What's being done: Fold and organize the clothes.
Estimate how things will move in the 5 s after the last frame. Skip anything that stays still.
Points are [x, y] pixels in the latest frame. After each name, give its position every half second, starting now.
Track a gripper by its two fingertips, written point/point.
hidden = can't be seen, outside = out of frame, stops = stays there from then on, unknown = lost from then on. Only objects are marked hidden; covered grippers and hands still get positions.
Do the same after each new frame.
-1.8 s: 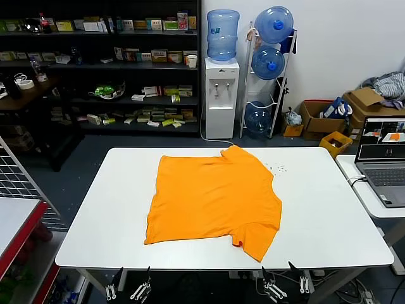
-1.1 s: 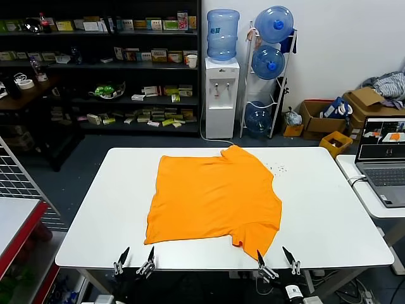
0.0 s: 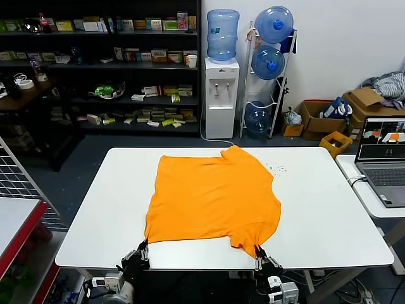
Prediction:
orange T-shirt: [215, 200] [215, 210] [217, 217] [218, 211] [217, 205] stops
left gripper: [146, 239]/[148, 239] [141, 249]/[144, 248] [139, 256]/[142, 254] [141, 237]/[144, 236] [142, 224]/[148, 224] [140, 226]/[153, 225] [139, 227]/[158, 227] [137, 229]/[159, 228] [138, 229]/[158, 228] [142, 229]/[155, 228] [145, 230]/[152, 229]
right gripper: [256, 245]/[259, 245] [265, 253]/[268, 253] [275, 257]/[278, 257] [278, 237]/[280, 237] [275, 222]/[282, 221] [272, 220]/[286, 218] [269, 217]/[290, 215] [271, 223]/[293, 221] [273, 228]/[293, 228] [273, 227]/[288, 228] [280, 226]/[288, 227]

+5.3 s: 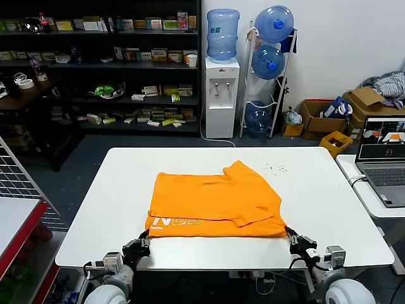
orange T-shirt: [215, 205] [220, 220] [222, 229] [222, 229] [222, 229] [222, 229] [222, 229] [222, 229] [222, 228] [222, 233] [221, 239]
left gripper: [147, 231]/[149, 229] [142, 245]/[145, 244] [139, 251]/[147, 250] [139, 228]/[152, 227] [140, 205]/[157, 203] [143, 191]/[161, 190] [150, 191]/[166, 192] [161, 192]/[164, 192] [159, 191]/[161, 190] [158, 199]/[160, 198] [157, 207]/[159, 207]
right gripper: [285, 226]/[287, 227] [302, 245]/[304, 245] [299, 251]/[309, 251] [276, 223]/[286, 223] [252, 194]/[263, 196] [238, 178]/[248, 180] [237, 181]/[246, 181] [242, 182]/[244, 182] [244, 177]/[247, 177] [256, 193]/[258, 193] [267, 209]/[269, 209]

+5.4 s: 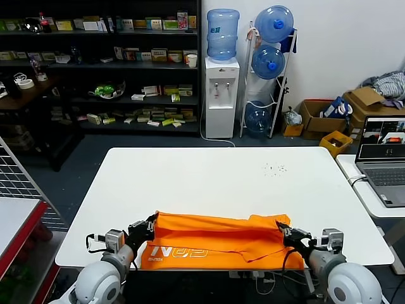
orange T-shirt: [221, 243] [221, 244] [222, 244] [223, 244] [222, 244] [207, 242] [160, 240] [135, 238] [154, 237] [161, 236] [162, 237]
left gripper: [156, 214]/[158, 213] [152, 222]/[161, 222] [148, 229]/[163, 230] [148, 234]/[162, 235] [153, 234]/[157, 233] [139, 228]/[142, 227] [94, 225]/[96, 225] [80, 220]/[83, 220] [139, 223]/[142, 222] [165, 220]/[170, 219] [149, 221]/[164, 220]
right gripper: [276, 221]/[278, 222] [277, 226]/[288, 227] [278, 232]/[298, 231] [280, 236]/[304, 235] [280, 237]/[304, 236] [277, 234]/[301, 234] [270, 228]/[293, 228] [266, 227]/[290, 227] [268, 230]/[292, 230] stops

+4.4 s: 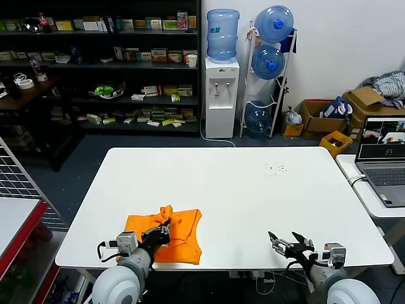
orange T-shirt: [161, 236] [162, 237] [162, 238] [162, 238] [162, 238] [162, 238] [152, 236] [128, 231] [103, 226] [87, 221] [107, 222]
left gripper: [168, 220]/[171, 219] [153, 221]/[165, 220] [137, 222]/[159, 220] [118, 229]/[139, 229] [120, 231]/[137, 231] [127, 231]/[136, 231] [122, 227]/[124, 227] [99, 216]/[102, 217] [77, 205]/[79, 206] [63, 198]/[65, 200] [115, 207]/[117, 209]
right gripper: [268, 231]/[292, 231] [267, 231]/[290, 231] [266, 230]/[289, 231] [266, 230]/[289, 231] [266, 230]/[289, 231] [266, 231]/[289, 231] [266, 230]/[289, 230] [265, 226]/[289, 225] [265, 222]/[288, 221] [264, 221]/[288, 220] [270, 227]/[294, 226]

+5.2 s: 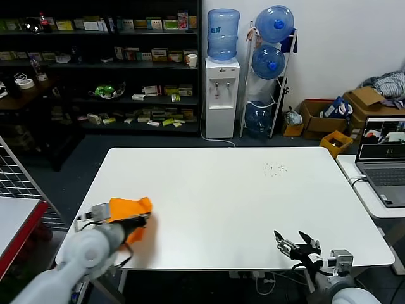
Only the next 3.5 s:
orange T-shirt: [121, 224] [154, 221] [187, 219] [207, 218] stops
left gripper: [149, 213]/[151, 215] [179, 203]/[183, 204] [210, 193]/[214, 193] [198, 185]/[212, 183] [131, 194]/[154, 194] [111, 209]/[136, 212] [107, 217]/[134, 220] [105, 219]/[132, 222]
right gripper: [274, 230]/[299, 231] [278, 227]/[303, 228] [281, 225]/[306, 225] [288, 220]/[313, 219] [299, 218]/[327, 214] [297, 220]/[327, 216] [295, 223]/[325, 219] [294, 224]/[324, 220]

